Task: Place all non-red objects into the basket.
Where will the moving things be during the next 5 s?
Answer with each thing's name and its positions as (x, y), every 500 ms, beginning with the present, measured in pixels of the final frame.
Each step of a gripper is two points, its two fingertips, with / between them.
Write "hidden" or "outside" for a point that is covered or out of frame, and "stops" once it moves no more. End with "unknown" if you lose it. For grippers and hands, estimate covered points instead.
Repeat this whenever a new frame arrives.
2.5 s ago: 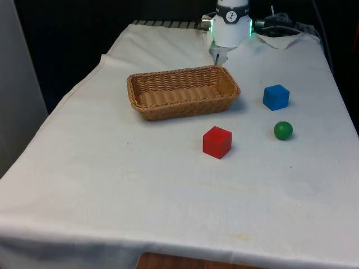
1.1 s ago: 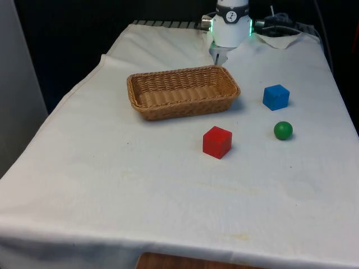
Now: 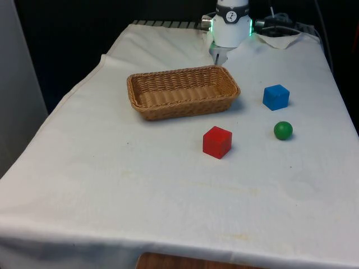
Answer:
robot gripper: outside outside outside (277, 28)/(313, 26) (278, 44)/(312, 40) (274, 56)/(306, 51) (272, 66)/(303, 61) (271, 76)/(302, 70) (269, 81)/(299, 76) (264, 86)/(294, 80) (261, 90)/(290, 84)

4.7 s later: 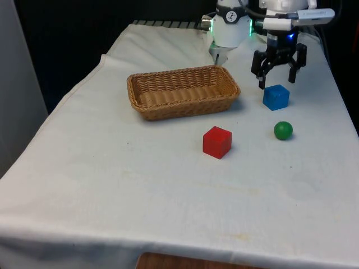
blue cube: (276, 98) (276, 98) (276, 98) (276, 93) (277, 89) (277, 84) (274, 75) (268, 65) (256, 65) (235, 75) (215, 73)
robot gripper: (261, 88)/(292, 82) (260, 92)/(289, 86) (261, 101)/(290, 95) (263, 97)/(289, 92) (264, 94)/(288, 88) (266, 90)/(286, 84) (263, 81)/(284, 75) (257, 72)/(278, 67) (244, 71)/(266, 66) (224, 80)/(245, 76) (204, 80)/(224, 76)

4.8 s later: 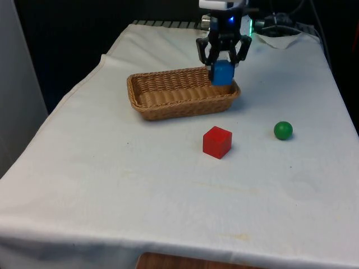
blue cube: (222, 73) (203, 74) (185, 80) (176, 87) (175, 89) stops
robot gripper: (211, 80)/(232, 75) (192, 81)/(213, 77) (174, 86)/(195, 85) (165, 91)/(186, 92) (162, 86)/(189, 86) (158, 81)/(192, 81) (164, 74)/(200, 75) (184, 72)/(220, 71) (206, 74)/(243, 72) (224, 77)/(262, 75) (241, 83)/(279, 80)

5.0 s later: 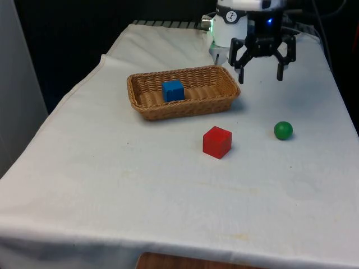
green ball: (283, 131) (283, 131) (283, 131) (283, 131) (283, 131) (283, 131) (284, 128) (284, 124) (283, 117) (276, 102) (267, 86)
robot gripper: (241, 83)/(279, 80) (255, 92)/(294, 88) (260, 103)/(299, 99) (261, 110)/(300, 106) (264, 125)/(303, 122) (266, 133)/(304, 130) (268, 132)/(302, 130) (272, 130)/(299, 128) (273, 125)/(295, 123) (265, 109)/(288, 107) (257, 93)/(278, 91)

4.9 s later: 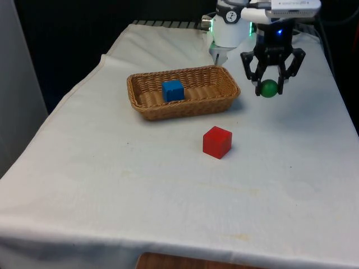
green ball: (269, 89) (262, 77) (252, 72) (239, 71) (227, 71) (216, 71) (208, 72) (210, 80) (215, 86) (218, 89) (221, 94)
robot gripper: (258, 95)/(280, 94) (251, 85)/(272, 83) (242, 78)/(263, 77) (229, 77)/(249, 75) (218, 78)/(237, 75) (207, 79)/(225, 75) (200, 79)/(217, 76) (195, 78)/(218, 74) (190, 77)/(220, 72) (193, 72)/(225, 67) (196, 64)/(230, 59)

